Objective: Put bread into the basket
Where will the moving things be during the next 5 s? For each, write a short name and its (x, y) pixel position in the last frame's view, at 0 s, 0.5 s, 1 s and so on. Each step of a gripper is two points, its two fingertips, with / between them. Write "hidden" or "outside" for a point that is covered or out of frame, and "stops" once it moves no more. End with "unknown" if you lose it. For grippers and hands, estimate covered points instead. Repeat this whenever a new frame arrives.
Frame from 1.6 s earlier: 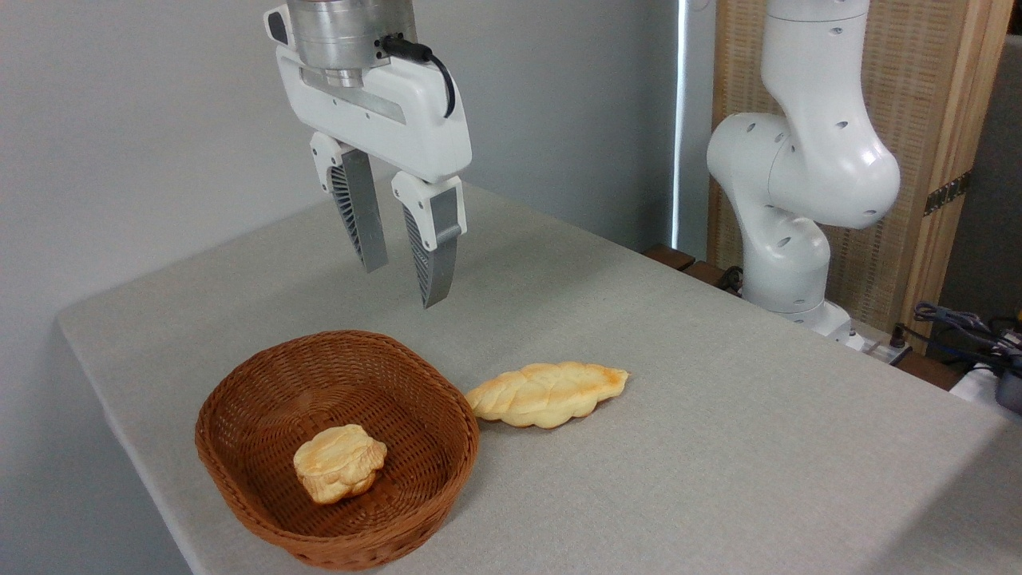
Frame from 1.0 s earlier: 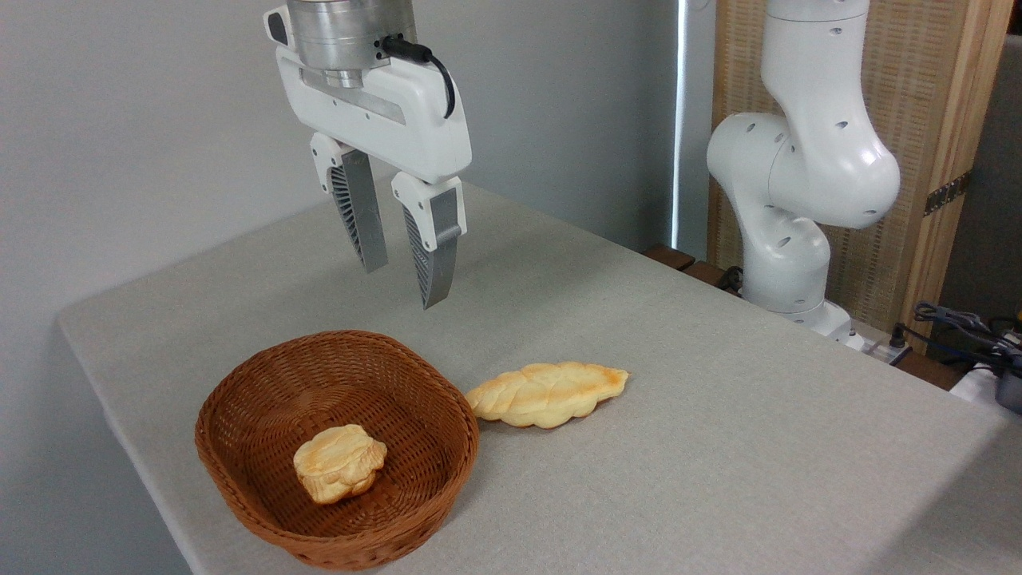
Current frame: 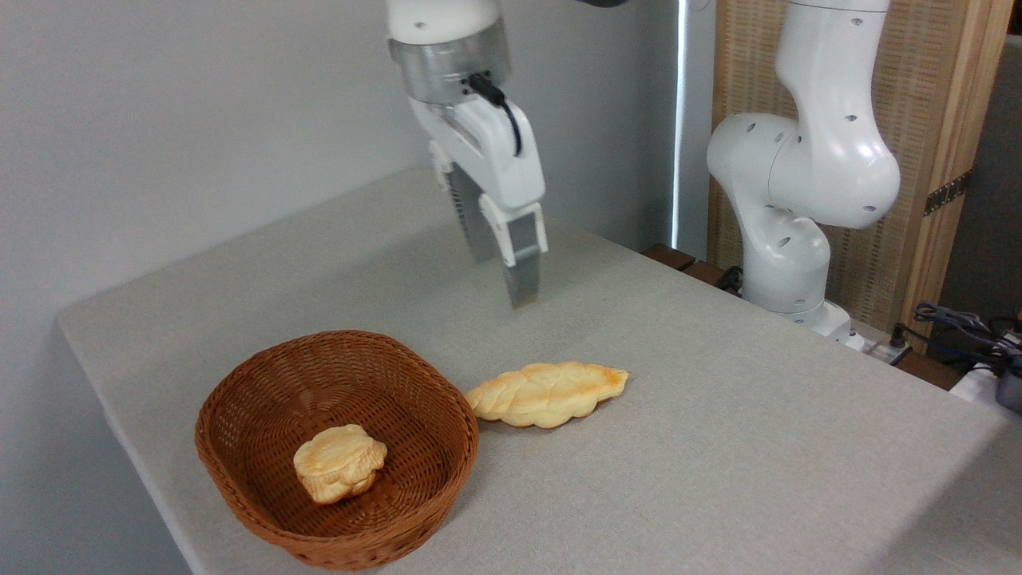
white gripper with gray fingers: (522, 307)/(484, 262) (581, 328)/(548, 281) (640, 349)/(613, 300) (652, 375)/(626, 323) (652, 402)/(626, 348) (620, 406)/(599, 351) (594, 410)/(577, 356) (571, 416)/(557, 362) (551, 419)/(541, 368) (546, 416)/(537, 373) (540, 412)/(533, 377)

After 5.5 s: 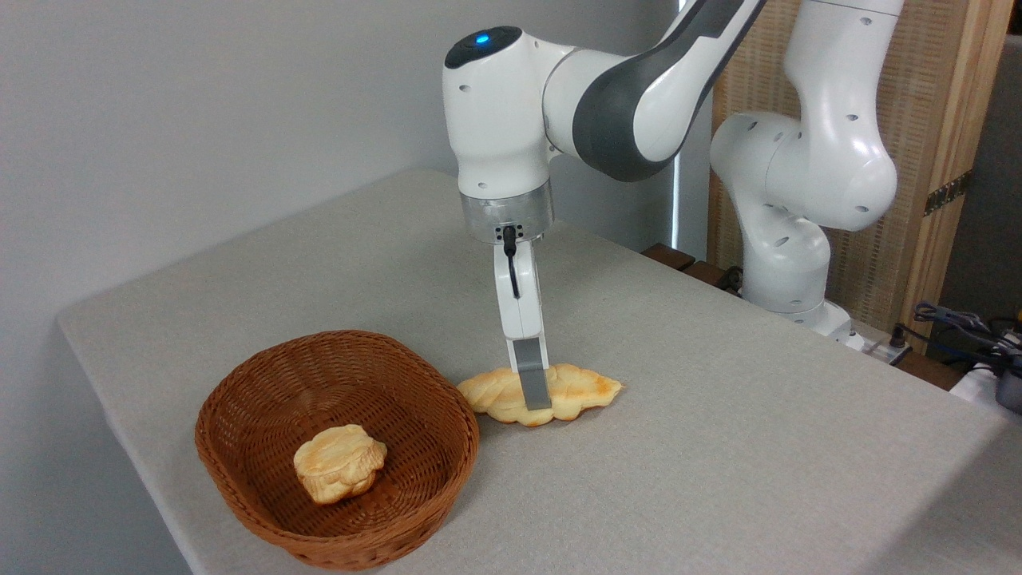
long braided bread: (538, 393) (538, 366) (468, 345) (390, 330) (323, 338) (304, 369) (310, 409) stops
white gripper with gray fingers: (540, 409)/(533, 377) (541, 382)/(532, 350) (476, 361)/(465, 330) (404, 345)/(389, 315) (343, 352)/(319, 321) (318, 361)/(289, 323) (310, 361)/(275, 314) (323, 345)/(283, 298) (370, 308)/(319, 268) (405, 291)/(348, 254) (426, 292)/(370, 257)

